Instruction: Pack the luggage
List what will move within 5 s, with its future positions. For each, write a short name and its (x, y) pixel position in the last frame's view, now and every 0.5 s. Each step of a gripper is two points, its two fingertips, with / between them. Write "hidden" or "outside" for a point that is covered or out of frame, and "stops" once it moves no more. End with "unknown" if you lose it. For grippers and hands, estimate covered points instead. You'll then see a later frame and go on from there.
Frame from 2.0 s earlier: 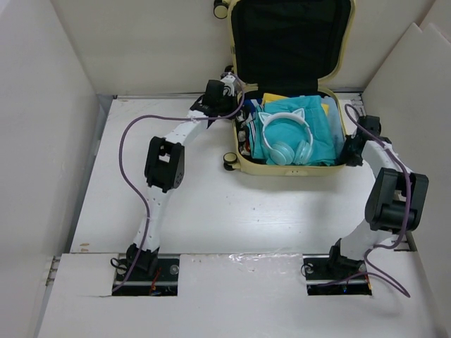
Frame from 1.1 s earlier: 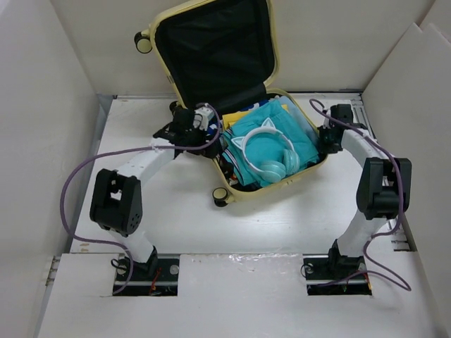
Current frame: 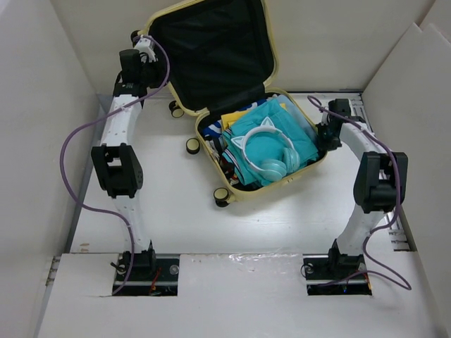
pale yellow wheeled suitcase: (235, 98) (240, 99) (256, 114) (272, 129) (280, 139) (277, 135) (266, 130) (251, 135) (245, 137) stops
robot's left gripper: (169, 76)/(171, 76) (178, 87)/(182, 88) (231, 147)/(238, 169) (259, 163)/(261, 200) (183, 134)/(199, 156) (198, 143)/(214, 159) (215, 158)/(226, 179) (199, 154)/(206, 181) (258, 184)/(238, 208) (259, 192)/(236, 211) (252, 195)/(243, 204)
robot's right gripper: (320, 151)/(322, 150) (319, 140)/(320, 140) (335, 101)/(354, 103) (352, 147)/(372, 153) (346, 168)/(365, 174) (332, 142)/(349, 145) (295, 102)/(308, 97) (273, 101)/(285, 97) (309, 96)/(328, 96) (317, 149)/(337, 152) (319, 174)/(337, 181)

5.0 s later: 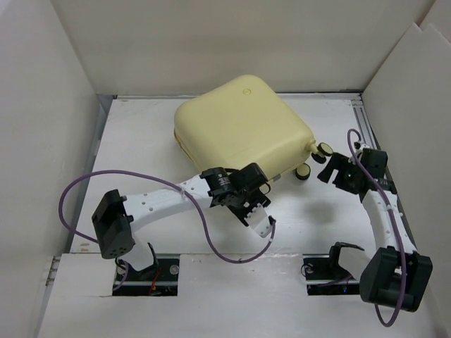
pale yellow wheeled suitcase: (245, 137) (233, 129) (194, 127) (192, 130) (195, 130) (194, 130) (194, 130) (197, 132) (200, 134) (198, 133) (194, 133)
robot's left gripper: (253, 194)/(243, 204) (258, 166)/(254, 180) (247, 156)/(248, 171) (262, 143)/(268, 154) (269, 138)/(275, 148) (269, 135)/(275, 145) (269, 135)/(275, 144) (273, 136)/(279, 146) (275, 135)/(281, 144) (275, 135)/(281, 145) (268, 131)/(274, 140)
robot's right gripper: (318, 176)/(336, 183) (297, 161)/(297, 161) (257, 126)/(257, 126) (287, 150)/(298, 148) (249, 193)/(262, 183) (234, 176)/(247, 171) (240, 176)/(240, 176) (246, 180)/(246, 180) (258, 177)/(258, 177) (257, 178)/(257, 178) (249, 175)/(256, 171)

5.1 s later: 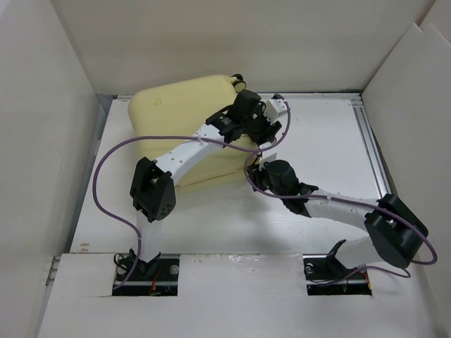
robot's right gripper: (247, 176)/(256, 172) (242, 179)/(254, 173) (246, 174)/(247, 173) (248, 173)/(248, 173) (265, 168)/(265, 168) (254, 175)/(264, 170) (243, 176)/(255, 169) (249, 169)/(249, 169) stops

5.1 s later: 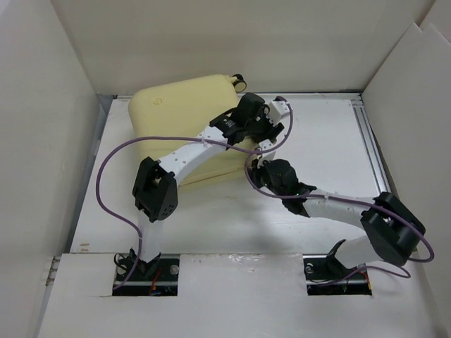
pale yellow wheeled suitcase: (192, 131) (194, 133) (195, 134) (195, 134) (195, 134) (195, 134) (195, 134) (192, 134) (190, 137) (191, 143) (192, 146)
robot's left gripper: (267, 130)/(274, 139) (269, 133)/(275, 142) (269, 134)/(275, 143) (267, 136)/(272, 145) (262, 125)/(273, 148) (272, 138)/(276, 147) (272, 138)/(276, 148) (266, 140)/(269, 151) (260, 152)/(260, 164) (248, 187)/(244, 199) (246, 190)/(242, 202)
robot's right gripper: (248, 170)/(248, 170) (258, 168)/(258, 168) (264, 163)/(264, 163) (262, 157)/(262, 157) (262, 158)/(262, 158) (262, 157)/(262, 157) (265, 158)/(265, 158) (259, 157)/(259, 157) (252, 149)/(252, 149) (259, 137)/(259, 137) (262, 134)/(262, 134)

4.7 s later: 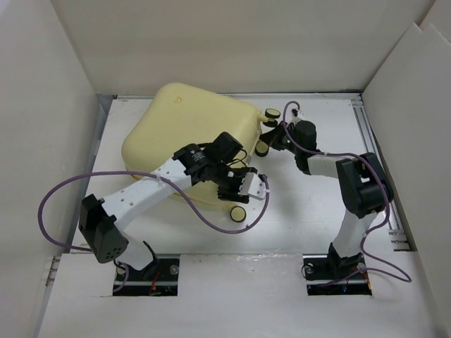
pale yellow wheeled suitcase: (192, 146) (192, 146) (192, 146) (192, 146) (192, 146) (192, 146) (191, 147) (190, 147) (179, 151) (170, 154) (171, 154)
robot's left gripper: (246, 190)/(242, 202) (246, 190)/(242, 202) (268, 112)/(275, 147) (270, 126)/(272, 152) (268, 109)/(269, 135) (268, 109)/(267, 133) (270, 117)/(270, 134) (272, 121)/(272, 139) (261, 139)/(257, 156) (256, 172)/(251, 186) (212, 99)/(218, 107)
robot's right gripper: (262, 135)/(262, 135) (261, 127)/(261, 127) (260, 126)/(260, 126) (261, 129)/(261, 129) (261, 131)/(261, 131) (262, 131)/(262, 131) (262, 131)/(262, 131) (264, 133)/(264, 133) (254, 142)/(254, 142) (237, 142)/(237, 142) (234, 139)/(234, 139)

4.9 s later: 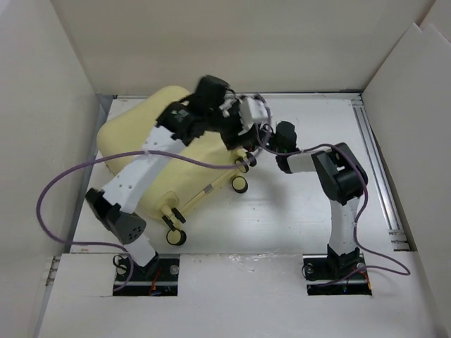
pale yellow wheeled suitcase: (171, 154) (171, 154) (187, 145) (220, 139) (233, 138) (233, 137) (233, 137) (233, 136) (233, 136) (229, 135) (222, 138)
robot's left gripper: (245, 124)/(250, 142) (79, 154)/(81, 154) (115, 162)/(119, 161) (178, 78)/(191, 86) (170, 109)/(186, 135) (173, 163)/(182, 189) (182, 179)/(186, 189) (181, 178)/(186, 188) (181, 177)/(186, 187) (179, 175)/(185, 186) (163, 133)/(169, 138)
robot's right gripper: (234, 139)/(234, 139) (232, 137)/(232, 137) (236, 144)/(236, 144) (246, 182)/(246, 182) (230, 190)/(230, 190) (229, 190)/(229, 190) (230, 188)/(230, 188) (283, 173)/(283, 173) (306, 153)/(306, 153) (290, 132)/(290, 132) (283, 141)/(283, 141)

